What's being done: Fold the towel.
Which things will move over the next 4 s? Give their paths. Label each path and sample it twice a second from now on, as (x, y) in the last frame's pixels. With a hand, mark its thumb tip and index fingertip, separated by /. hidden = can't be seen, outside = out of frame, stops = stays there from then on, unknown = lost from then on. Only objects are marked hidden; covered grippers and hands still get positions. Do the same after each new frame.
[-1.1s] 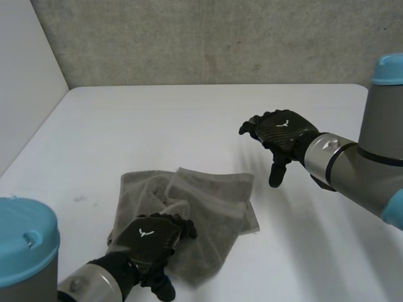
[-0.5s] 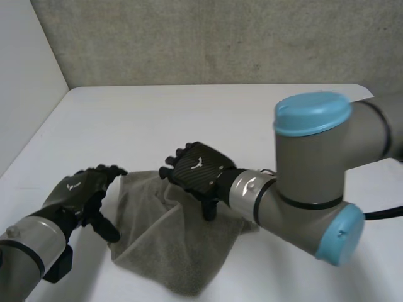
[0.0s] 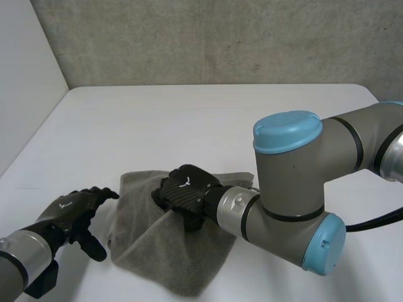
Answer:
gray towel: (181, 221) (183, 216) (188, 205) (187, 207) (187, 208) (186, 208) (187, 195) (187, 177) (187, 164)
left hand: (102, 257)/(117, 197) (111, 242)/(129, 185) (124, 227)/(142, 179) (131, 217)/(146, 182) (123, 215)/(139, 178) (123, 217)/(135, 189) (126, 216)/(138, 193) (131, 214)/(141, 195) (134, 213)/(144, 197)
right hand: (190, 228)/(160, 204) (206, 204)/(185, 187) (240, 159)/(230, 152) (256, 179)/(240, 163) (249, 199)/(220, 162) (244, 204)/(220, 175) (251, 202)/(232, 178) (262, 199)/(246, 178) (271, 197)/(258, 177)

